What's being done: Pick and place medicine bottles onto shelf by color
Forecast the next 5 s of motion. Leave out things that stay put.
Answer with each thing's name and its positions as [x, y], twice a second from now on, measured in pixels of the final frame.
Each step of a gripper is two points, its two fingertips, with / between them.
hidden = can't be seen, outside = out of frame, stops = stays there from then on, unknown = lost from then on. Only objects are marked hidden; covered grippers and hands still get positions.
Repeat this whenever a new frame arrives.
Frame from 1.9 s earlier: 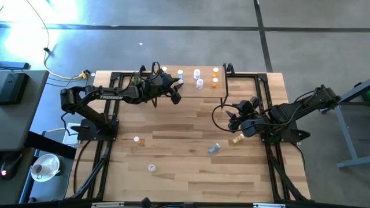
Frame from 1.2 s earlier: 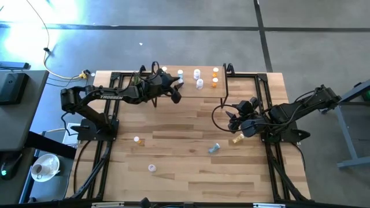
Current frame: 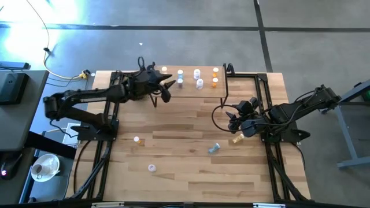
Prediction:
robot's left gripper: [172, 76]/[176, 80] [163, 97]/[164, 102] [151, 122]/[152, 128] [134, 131]/[136, 136] [128, 133]/[131, 140] [134, 137]/[136, 144] [134, 136]/[136, 143] [135, 137]/[137, 144] [136, 139]/[139, 145] [137, 138]/[140, 144] [137, 137]/[140, 142]

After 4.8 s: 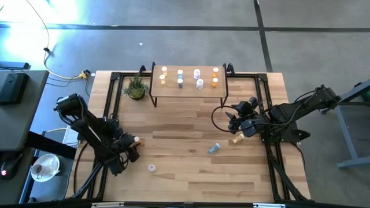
orange pill bottle with white cap: [138, 140] [138, 140] [139, 140] [147, 138] [158, 135] [170, 132] [177, 132] [180, 133] [183, 133] stops
robot's left gripper: [137, 137]/[141, 143] [138, 138]/[140, 141] [140, 139]/[141, 142] [149, 136]/[150, 139] [168, 132]/[169, 135] [177, 130]/[177, 134] [180, 132]/[180, 135] [183, 135]/[183, 138] [187, 134]/[187, 137] stops
robot's right gripper: [226, 112]/[231, 106] [226, 112]/[231, 106] [223, 113]/[228, 107] [215, 121]/[218, 113] [212, 125]/[214, 116] [200, 127]/[201, 118] [191, 128]/[191, 119] [183, 135]/[183, 126] [182, 137]/[182, 129] [182, 136]/[182, 132] [182, 136]/[182, 132]

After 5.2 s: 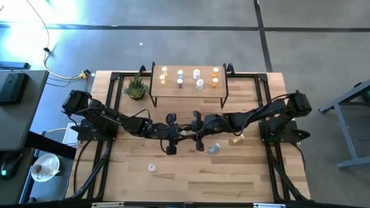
orange pill bottle with white cap: [184, 133] [189, 126] [202, 115] [219, 114] [219, 108] [217, 96] [217, 92] stops
robot's left gripper: [187, 132]/[187, 137] [187, 129]/[187, 138] [183, 123]/[183, 132] [179, 122]/[180, 131] [177, 126]/[177, 135] [167, 120]/[168, 128] stops
robot's right gripper: [182, 136]/[182, 132] [185, 129]/[185, 125] [200, 117]/[200, 112] [216, 114]/[217, 110] [216, 107]/[218, 104] [213, 95]/[216, 92] [213, 91]/[216, 88] stops

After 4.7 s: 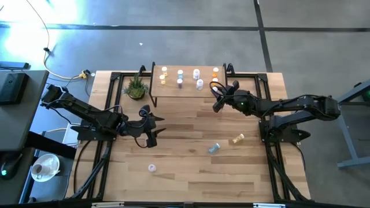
robot's right gripper: [211, 90]/[214, 88] [212, 90]/[215, 87] [211, 90]/[215, 86] [210, 88]/[215, 83] [209, 90]/[213, 85] [210, 108]/[213, 102] [214, 129]/[215, 124] [222, 139]/[226, 135] [230, 141]/[236, 139] [232, 140]/[237, 137] [219, 145]/[223, 141]

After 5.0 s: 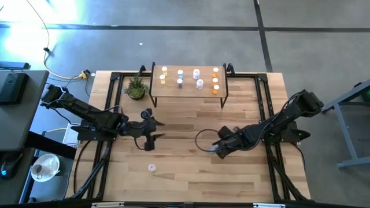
white medicine bottle: [152, 168] [152, 168] [152, 168] [152, 168] [152, 168] [152, 168] [152, 168] [153, 168] [153, 168] [161, 158] [171, 145]
robot's left gripper: [165, 125]/[166, 134] [160, 141]/[158, 149] [150, 150]/[148, 158] [145, 156]/[144, 164] [145, 163]/[144, 171] [148, 167]/[148, 175] [152, 166]/[152, 174] [155, 165]/[156, 172] [156, 166]/[157, 171] [163, 160]/[163, 165] [176, 141]/[176, 146]
robot's right gripper: [219, 145]/[223, 141] [205, 141]/[207, 136] [201, 137]/[203, 131] [201, 135]/[203, 129] [200, 135]/[202, 129] [198, 136]/[200, 130] [198, 136]/[199, 130] [197, 136]/[198, 130] stops

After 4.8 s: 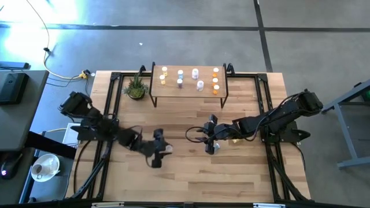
white medicine bottle: [169, 149] [173, 138] [177, 132] [181, 133] [179, 134] [179, 133] [179, 132] [179, 132] [179, 132] [183, 128] [193, 117]
robot's left gripper: [172, 147]/[172, 153] [177, 132]/[178, 138] [182, 129]/[182, 135] [185, 132]/[185, 137] [181, 134]/[181, 139] [181, 131]/[181, 137] [182, 130]/[183, 135] [182, 129]/[183, 136] [183, 129]/[183, 136] [182, 127]/[183, 136] [182, 126]/[182, 135]
robot's right gripper: [196, 138]/[197, 132] [194, 135]/[195, 129] [190, 132]/[191, 124] [186, 128]/[186, 120] [180, 132]/[179, 124] [176, 135]/[176, 127] [177, 136]/[177, 129] [177, 135]/[177, 130] [177, 134]/[177, 130] [180, 129]/[181, 125] [187, 118]/[188, 113]

